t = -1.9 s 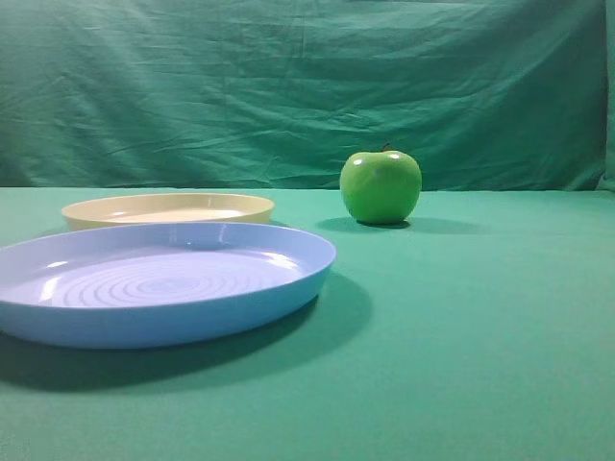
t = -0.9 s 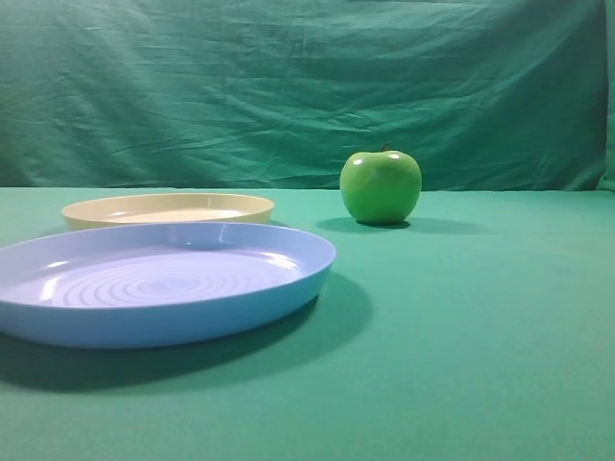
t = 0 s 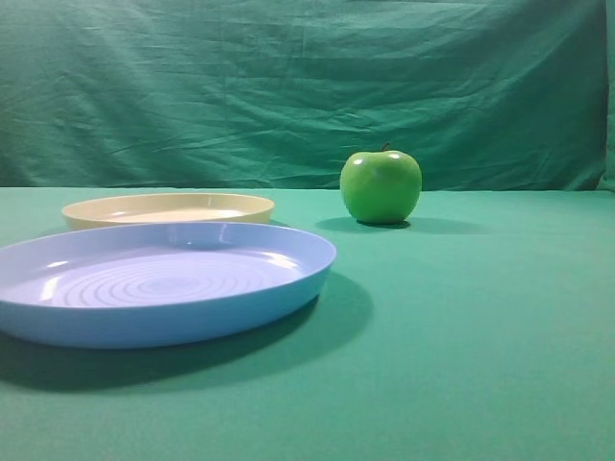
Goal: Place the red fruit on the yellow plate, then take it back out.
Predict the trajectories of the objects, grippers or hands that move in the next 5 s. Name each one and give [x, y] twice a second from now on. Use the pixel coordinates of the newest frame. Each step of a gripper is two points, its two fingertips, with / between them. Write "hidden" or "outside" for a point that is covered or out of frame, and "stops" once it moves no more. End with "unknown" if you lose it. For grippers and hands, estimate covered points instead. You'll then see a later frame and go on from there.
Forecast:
red fruit: hidden hidden hidden hidden hidden hidden hidden [233, 58] [195, 146] [188, 196] [175, 199]
black robot gripper: outside outside outside outside outside outside outside [209, 71]/[256, 52] [169, 160]/[220, 141] [153, 207]/[217, 190] [174, 82]/[239, 83]

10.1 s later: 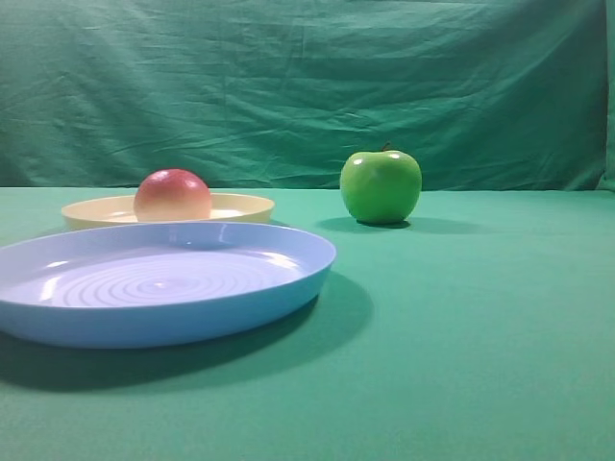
red fruit: [173, 200] [173, 200] [173, 200] [173, 200] [173, 200] [173, 200] [173, 200] [179, 201] [178, 187] hidden hidden
black robot gripper: outside outside outside outside [327, 23]/[334, 26] [216, 87]/[227, 90] [160, 141]/[218, 148] [141, 192]/[217, 192] [155, 204]/[206, 192] outside outside

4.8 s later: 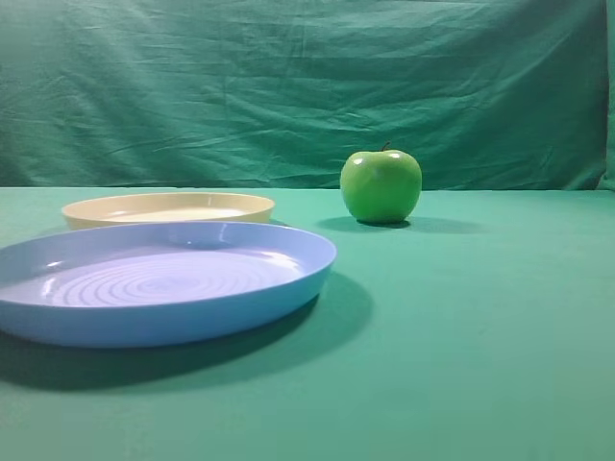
red fruit: hidden hidden [567, 32] [597, 179] [609, 242] [609, 248] stops
black robot gripper: outside outside [543, 45]/[585, 23] [595, 193]/[607, 176] [592, 255]/[613, 239] outside outside outside outside outside outside

